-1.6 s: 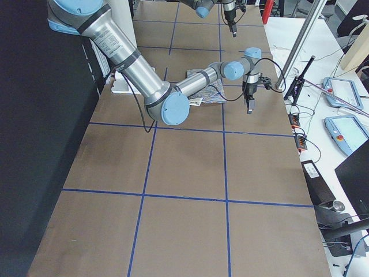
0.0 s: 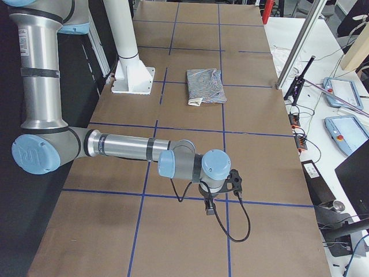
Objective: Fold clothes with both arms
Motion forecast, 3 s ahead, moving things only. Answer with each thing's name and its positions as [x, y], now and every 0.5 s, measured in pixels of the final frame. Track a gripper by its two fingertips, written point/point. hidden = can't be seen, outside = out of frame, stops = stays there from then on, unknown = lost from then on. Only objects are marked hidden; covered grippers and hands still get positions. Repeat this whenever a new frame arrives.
robot's right gripper: [203, 186]/[206, 208] [202, 186]/[205, 207] [207, 179]/[207, 201] [208, 174]/[208, 195] stops

